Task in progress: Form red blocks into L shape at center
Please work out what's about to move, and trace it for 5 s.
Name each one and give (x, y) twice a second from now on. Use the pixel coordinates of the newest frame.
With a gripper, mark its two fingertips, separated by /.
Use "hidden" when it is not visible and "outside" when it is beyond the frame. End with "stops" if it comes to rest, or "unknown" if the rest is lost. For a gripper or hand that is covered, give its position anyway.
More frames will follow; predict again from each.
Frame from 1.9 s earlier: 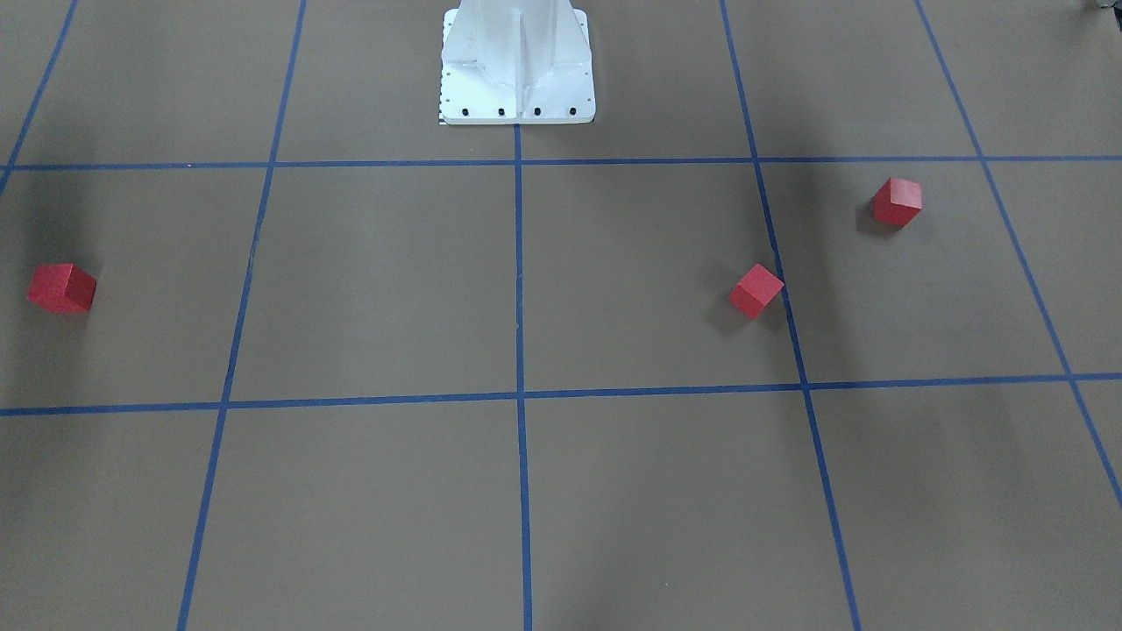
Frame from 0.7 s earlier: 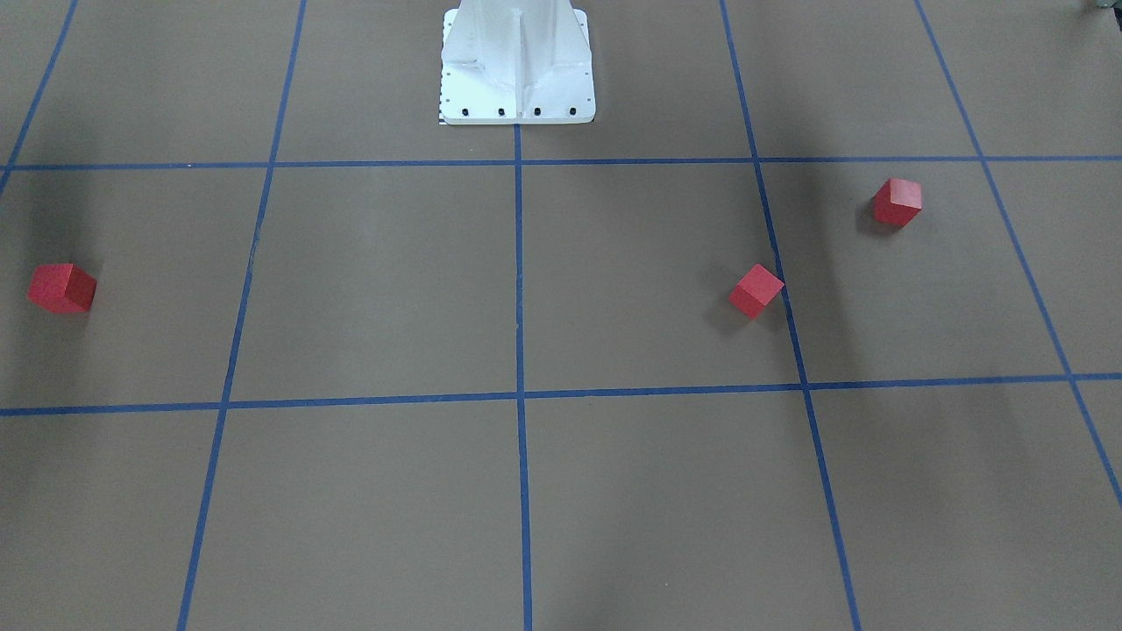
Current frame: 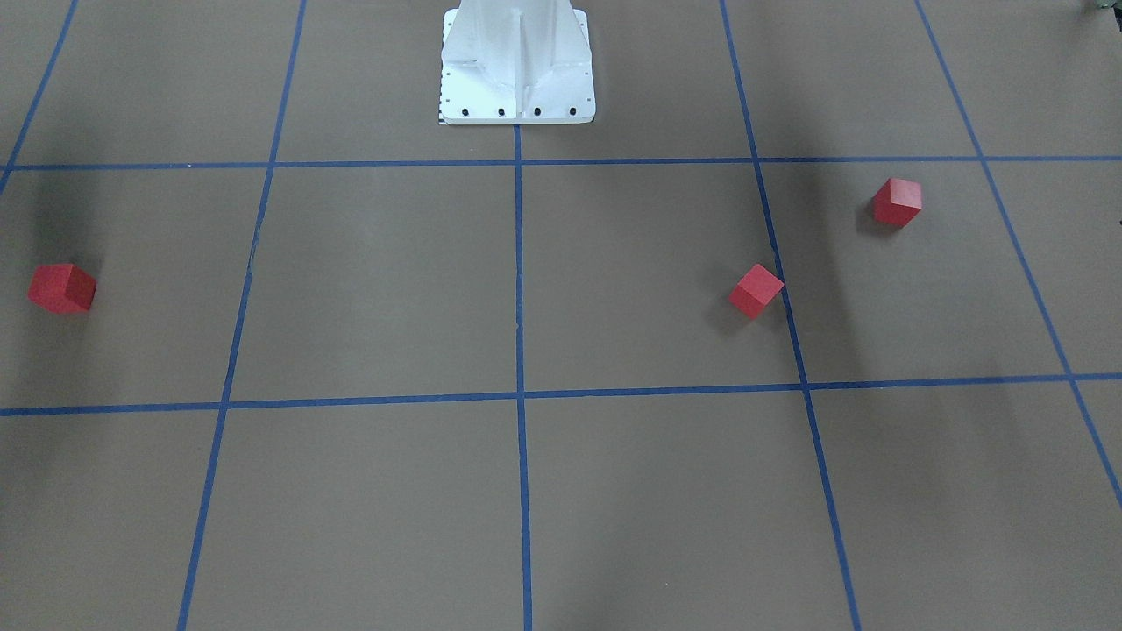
red block: (63, 289) (63, 289) (63, 289) (63, 289) (71, 290) (91, 293) (112, 296) (306, 293) (456, 322) (505, 330) (514, 323)
robot's right gripper: outside (22, 288)/outside (51, 288)/outside (62, 289)/outside (77, 287)/(12, 294) (80, 289)/(37, 294) (123, 294)/(85, 298) (327, 292)/(290, 295) (488, 322)/(452, 322) (536, 333)/(502, 330) (539, 327)/(505, 326)

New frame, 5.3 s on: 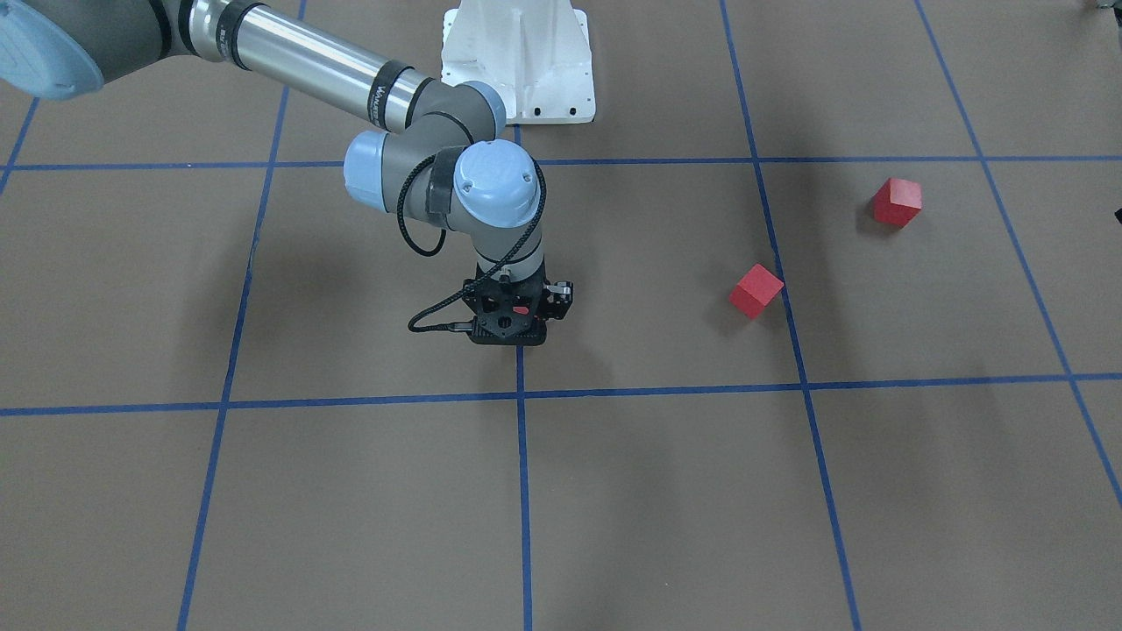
red block: (756, 291) (756, 291) (756, 291) (756, 291) (756, 291) (756, 291) (756, 291) (756, 291) (756, 291) (741, 295) (703, 304)
robot's left gripper: outside/(1120, 221) outside/(1120, 221) outside/(1120, 221) outside/(1120, 221) outside/(1108, 223) (1088, 236)/(1038, 239) (926, 259)/(881, 268) (816, 263)/(775, 286) (778, 258)/(739, 289) (776, 268)/(737, 301) (770, 280)/(739, 307)
robot's right gripper: (538, 326)/(504, 325) (537, 326)/(503, 325) (535, 325)/(501, 325) (544, 323)/(493, 323) (528, 313)/(463, 313) (391, 319)/(322, 320) (253, 343)/(179, 348) (197, 345)/(122, 349) (188, 344)/(113, 347) stops

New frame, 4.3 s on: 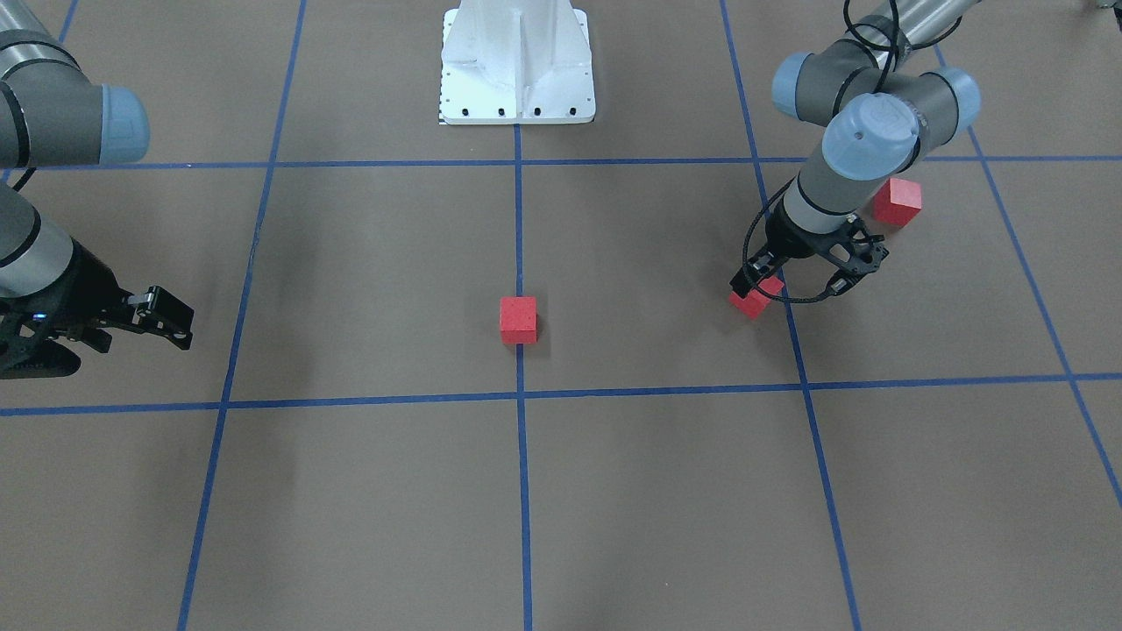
red block: (756, 291) (718, 300) (681, 309) (644, 319) (605, 331) (567, 344) (528, 356) (522, 354) (519, 351) stops
robot's left gripper: (778, 263)/(739, 295) (774, 276)/(740, 306) (742, 288)/(718, 306) (659, 315)/(622, 320) (597, 366)/(559, 363) (560, 363)/(522, 361) (545, 357)/(509, 357) (538, 354)/(501, 354) stops

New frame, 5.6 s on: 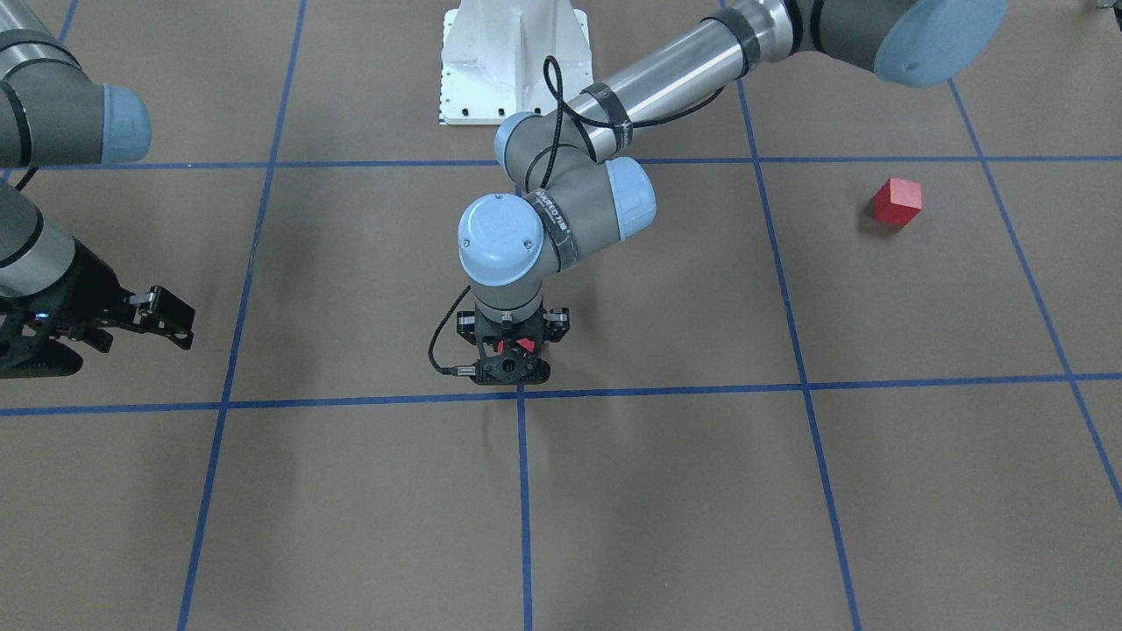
red block: (898, 202) (898, 202) (898, 202) (898, 202) (898, 202) (898, 202) (898, 202) (898, 202) (896, 200) (879, 214) (840, 254)
robot's left gripper: (533, 348)/(498, 349) (548, 351)/(488, 351) (609, 332)/(544, 327) (772, 256)/(709, 247) (916, 226)/(856, 213) (946, 216)/(891, 201) (942, 218)/(888, 204) (934, 223)/(881, 209) (919, 217)/(878, 205) (886, 214)/(857, 207) (862, 260)/(829, 264)

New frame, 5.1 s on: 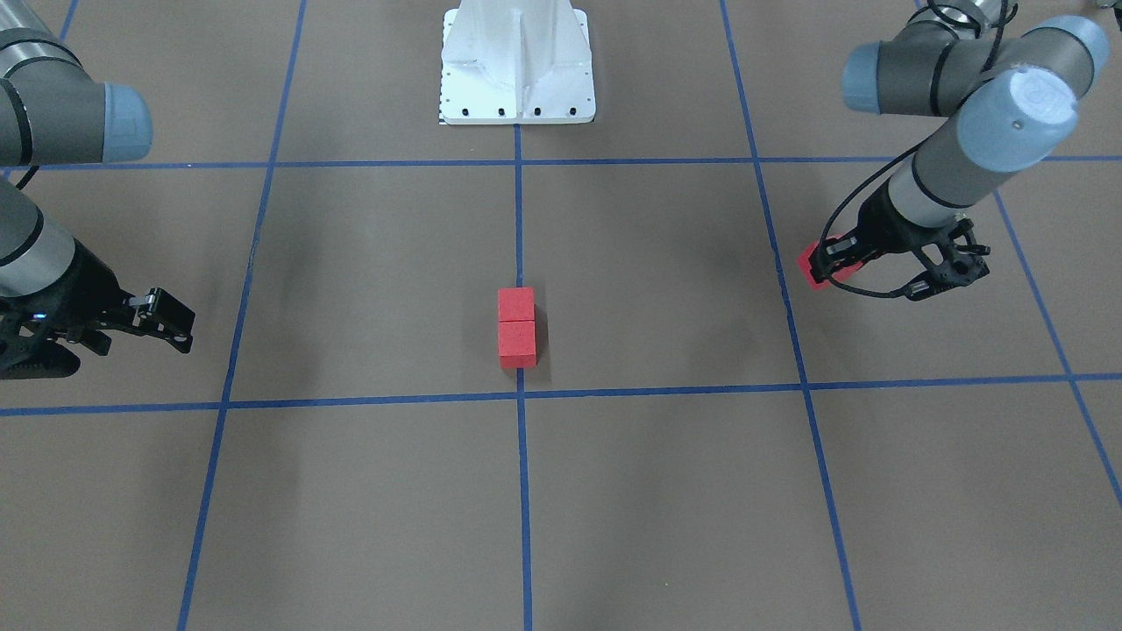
red block: (829, 265) (749, 288) (670, 312) (590, 335) (577, 339) (568, 342) (562, 345) stops
robot's left gripper: (843, 269)/(812, 279) (712, 302)/(690, 328) (633, 328)/(624, 361) (594, 325)/(593, 359) (576, 325)/(578, 359) (570, 326)/(573, 361) (568, 334)/(571, 368) stops

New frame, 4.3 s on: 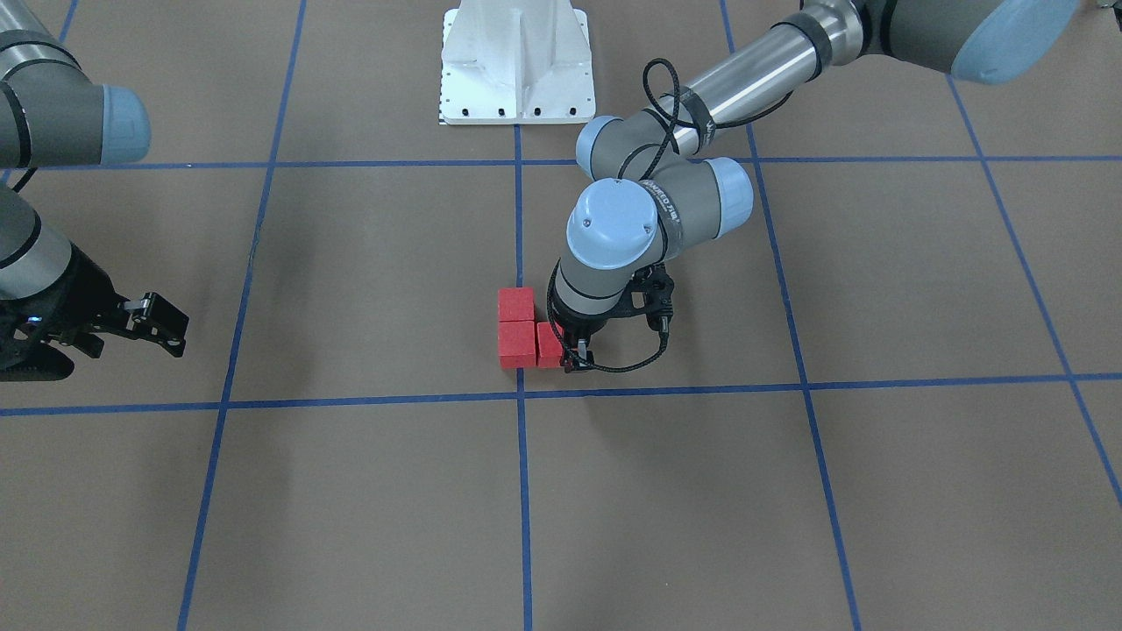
robot's left gripper: (562, 331)/(565, 365) (561, 331)/(565, 364) (561, 330)/(564, 364) (561, 330)/(564, 363) (562, 330)/(565, 363) (558, 325)/(561, 361) (555, 310)/(559, 367) (559, 300)/(560, 360) (664, 247)/(649, 299) (885, 223)/(845, 250) (1105, 235)/(1049, 240)
robot's right gripper: (180, 350)/(103, 351) (180, 350)/(103, 351) (180, 350)/(104, 351) (181, 350)/(105, 352) (181, 350)/(105, 352) (181, 350)/(105, 351) (181, 350)/(105, 352) (182, 350)/(105, 352) (160, 355)/(82, 356) (59, 360)/outside outside

